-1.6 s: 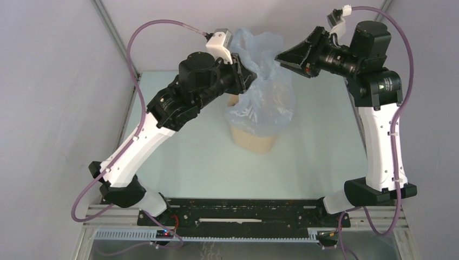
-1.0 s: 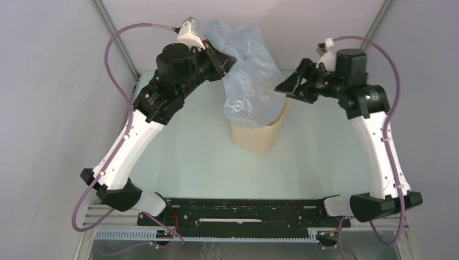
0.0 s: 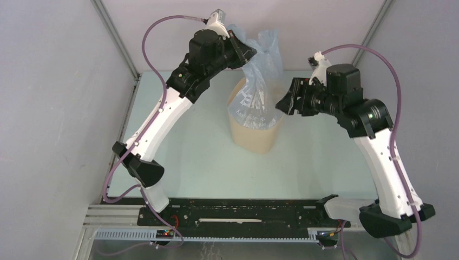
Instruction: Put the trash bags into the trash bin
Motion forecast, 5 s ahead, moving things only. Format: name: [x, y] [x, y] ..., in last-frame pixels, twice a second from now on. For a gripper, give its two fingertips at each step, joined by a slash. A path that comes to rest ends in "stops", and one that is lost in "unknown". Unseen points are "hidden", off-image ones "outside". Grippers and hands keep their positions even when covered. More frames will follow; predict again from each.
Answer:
translucent blue trash bag: [258, 83] [258, 79] [258, 79] [258, 84] [257, 87] [251, 97] [233, 125] [224, 121] [228, 111] [231, 108] [231, 108]
beige trash bin: [255, 115] [255, 115] [255, 115] [257, 117] [257, 117] [250, 121] [239, 132] [235, 134] [241, 128] stops
robot's left gripper: [255, 50]/[255, 50] [260, 53]/[260, 53] [261, 64]/[261, 64] [251, 76]/[253, 76] [225, 92]/[241, 90] [198, 105]/[214, 98] [187, 99]/[201, 88] [177, 110]/[190, 96] [183, 119]/[196, 105] [192, 114]/[201, 103] [202, 110]/[207, 103]
robot's right gripper: [276, 105]/[291, 105] [254, 112]/[260, 112] [256, 115]/[264, 114] [260, 108]/[276, 106] [287, 101]/[300, 105] [273, 116]/[277, 117] [264, 119]/[264, 119] [262, 120]/[262, 120] [271, 115]/[271, 115] [268, 108]/[284, 109] [244, 103]/[254, 106]

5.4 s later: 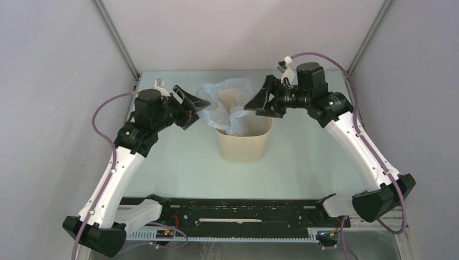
translucent blue trash bag: [231, 108] [231, 109] [238, 117] [243, 124] [243, 126] [243, 120] [240, 117] [239, 116] [240, 114] [240, 117] [240, 126]
robot's left gripper: [201, 114]/[209, 103] [204, 116]/[206, 114] [201, 132]/[201, 132] [190, 137]/[190, 137] [179, 129]/[179, 129] [180, 133]/[189, 125] [203, 141]/[206, 122] [213, 130]/[213, 119] [203, 123]/[203, 123] [207, 136]/[207, 136] [209, 143]/[209, 143]
robot's right gripper: [245, 107]/[256, 112] [238, 109]/[243, 112] [278, 130]/[278, 130] [296, 137]/[296, 137] [305, 135]/[305, 135] [297, 131]/[309, 135] [281, 125]/[293, 142] [275, 125]/[281, 142] [276, 129]/[276, 129] [281, 139]/[281, 139] [281, 141]/[281, 141]

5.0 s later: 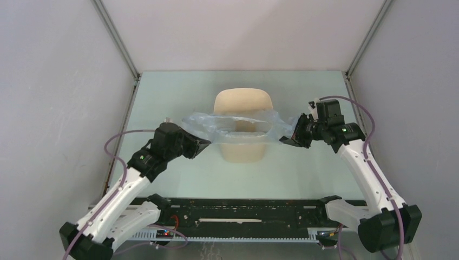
translucent blue trash bag: [240, 127] [240, 127] [242, 130] [242, 131] [243, 131] [244, 131] [244, 126] [244, 118] stops
robot's left gripper: [209, 142]/[209, 142] [197, 146]/[208, 138] [179, 144]/[194, 139] [175, 113]/[195, 111] [193, 112]/[211, 114] [201, 116]/[208, 117] [204, 111]/[204, 111] [206, 95]/[206, 95] [210, 90]/[210, 90] [213, 98]/[213, 98] [191, 103]/[207, 97]
robot's right gripper: [281, 140]/[281, 140] [280, 141]/[291, 145] [289, 148]/[305, 150] [297, 140]/[313, 137] [277, 129]/[290, 119] [277, 123]/[283, 118] [279, 108]/[279, 108] [278, 97]/[278, 97] [277, 92]/[277, 92] [272, 100]/[278, 100] [282, 105]/[297, 106]

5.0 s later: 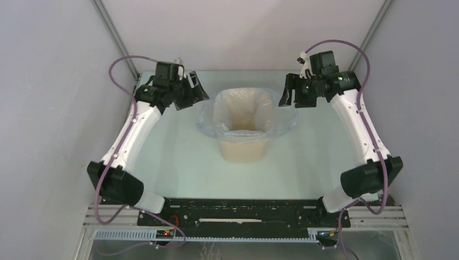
translucent blue trash bag: [246, 116] [245, 116] [244, 118] [244, 118] [244, 118] [247, 119] [252, 120] [256, 121] stops
beige trash bin: [243, 125] [243, 125] [243, 125] [243, 125] [243, 125] [246, 125] [251, 126] [256, 127] stops
robot's left gripper: [193, 104]/[208, 97] [189, 129]/[202, 120] [210, 136]/[211, 134] [217, 139]/[218, 139] [217, 142]/[218, 141] [219, 147]/[221, 146] [225, 151]/[227, 149] [230, 154]/[233, 152] stops
robot's right gripper: [281, 104]/[296, 106] [288, 122]/[301, 124] [276, 133]/[277, 134] [268, 135]/[271, 136] [266, 137]/[274, 140] [274, 132]/[286, 135] [281, 135]/[290, 139] [288, 95]/[302, 98] [254, 108]/[267, 105] [252, 105]/[265, 102] [252, 125]/[263, 121]

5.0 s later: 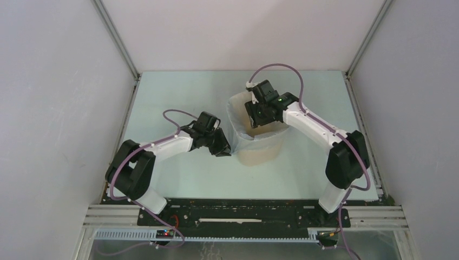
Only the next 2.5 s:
robot's left gripper: [232, 154]/[234, 153] [232, 153]/[235, 151] [232, 153]/[235, 151] [224, 150]/[234, 145] [191, 130]/[208, 123] [109, 86]/[123, 80]
robot's right gripper: [253, 125]/[263, 121] [251, 124]/[263, 119] [238, 131]/[252, 126] [254, 122]/[269, 118] [259, 103]/[280, 97] [331, 103]/[356, 96]

